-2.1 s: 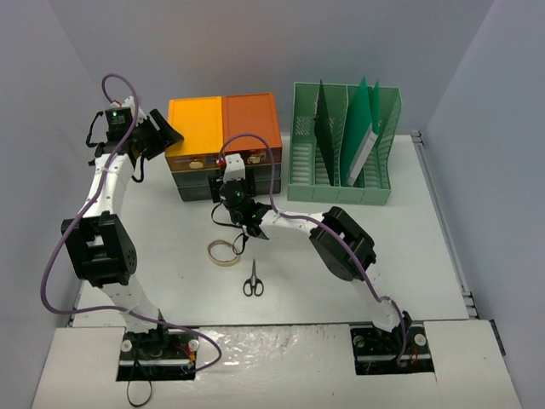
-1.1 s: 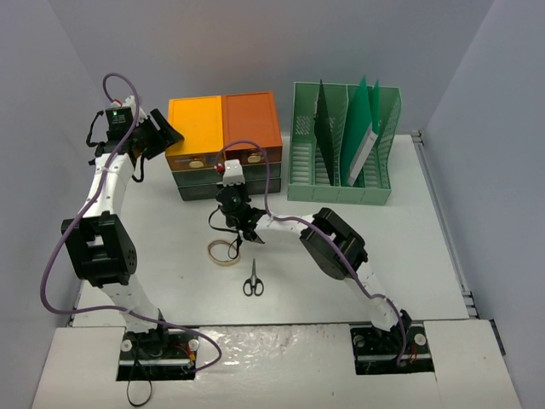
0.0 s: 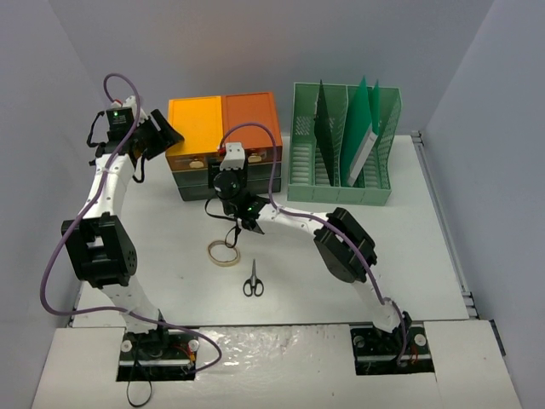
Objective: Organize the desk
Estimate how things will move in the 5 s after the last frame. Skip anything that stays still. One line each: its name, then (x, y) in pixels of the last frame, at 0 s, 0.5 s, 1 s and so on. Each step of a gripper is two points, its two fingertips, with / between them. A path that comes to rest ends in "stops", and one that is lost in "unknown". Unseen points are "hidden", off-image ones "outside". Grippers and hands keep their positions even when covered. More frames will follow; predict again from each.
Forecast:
robot's right gripper: (217, 167)/(234, 166) (208, 171)/(225, 170) (205, 175)/(221, 174) (223, 181)/(234, 180) (224, 179)/(235, 178) (224, 176)/(235, 175) (223, 177)/(234, 175) (226, 191)/(237, 189) (230, 179)/(232, 179) (221, 204)/(236, 200) (229, 252)/(242, 242)

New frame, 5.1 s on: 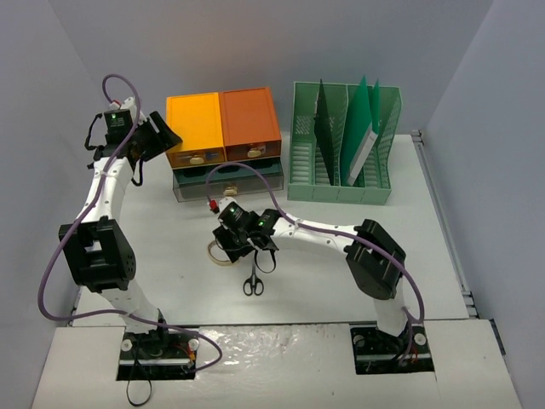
robot's right gripper: (231, 255)/(243, 247) (247, 270)/(258, 262) (246, 281)/(258, 276) (242, 288)/(253, 286) (250, 285)/(260, 284) (251, 290)/(262, 289) (246, 287)/(256, 287) (249, 288)/(256, 287) (250, 288)/(255, 288) (240, 269)/(246, 268) (227, 217)/(233, 216)

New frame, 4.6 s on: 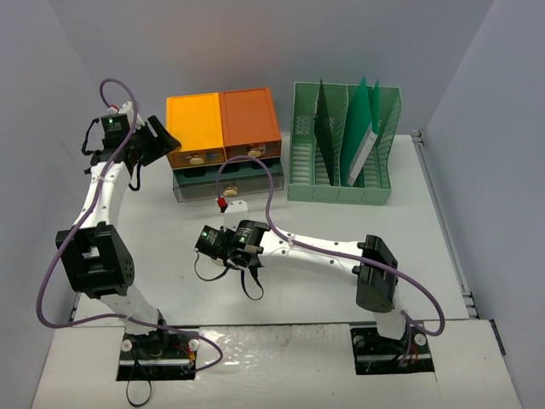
robot's right gripper: (236, 256)/(242, 256) (230, 197)/(236, 195) (241, 174)/(246, 172) (246, 184)/(249, 180) (247, 182)/(250, 178) (245, 176)/(248, 172) (250, 171)/(252, 167) (254, 167)/(256, 165) (252, 171)/(255, 168) (225, 177)/(239, 171) (216, 198)/(228, 196)

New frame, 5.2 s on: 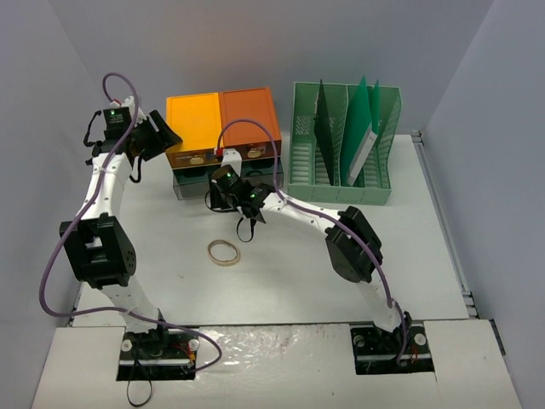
translucent green drawer: (228, 180) (227, 173) (227, 169) stops
robot's right gripper: (213, 198)/(225, 196) (214, 197)/(225, 194) (221, 187)/(233, 184) (238, 175)/(250, 173) (234, 176)/(249, 174) (229, 181)/(244, 179) (222, 183)/(237, 181) (225, 185)/(237, 182) (228, 191)/(239, 188) stops

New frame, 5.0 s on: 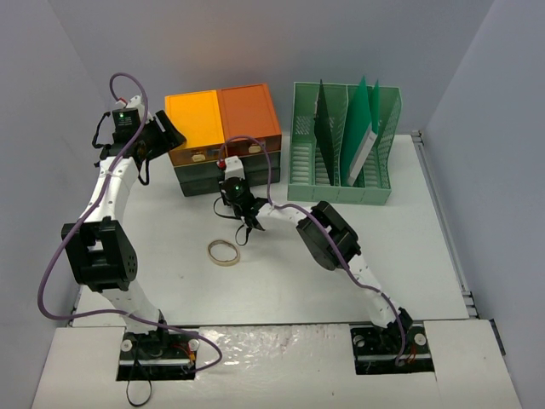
beige tape roll: (224, 252) (224, 252) (224, 252) (224, 252) (224, 252) (224, 252) (224, 252) (224, 251) (221, 207) (230, 178) (232, 177)
robot's right gripper: (228, 191)/(238, 188) (236, 207)/(239, 206) (229, 216)/(231, 215) (224, 234)/(235, 228) (222, 256)/(238, 242) (231, 256)/(247, 241) (230, 254)/(243, 242) (234, 250)/(236, 248) (234, 206)/(236, 204) (242, 170)/(244, 169) (246, 180)/(248, 179)

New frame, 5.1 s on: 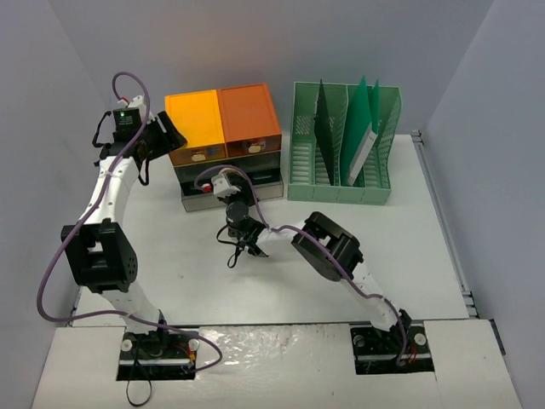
beige tape roll: (232, 177) (236, 172) (237, 169) (239, 167) (245, 170) (258, 174) (261, 178) hidden hidden hidden hidden
robot's right gripper: (247, 179)/(249, 178) (250, 171)/(252, 170) (250, 167)/(252, 166) (251, 162)/(253, 161) (256, 165)/(258, 163) (261, 170)/(270, 165) (245, 153)/(269, 147) (252, 136)/(278, 132) (249, 138)/(270, 137) (246, 184)/(265, 182) (239, 187)/(257, 185)

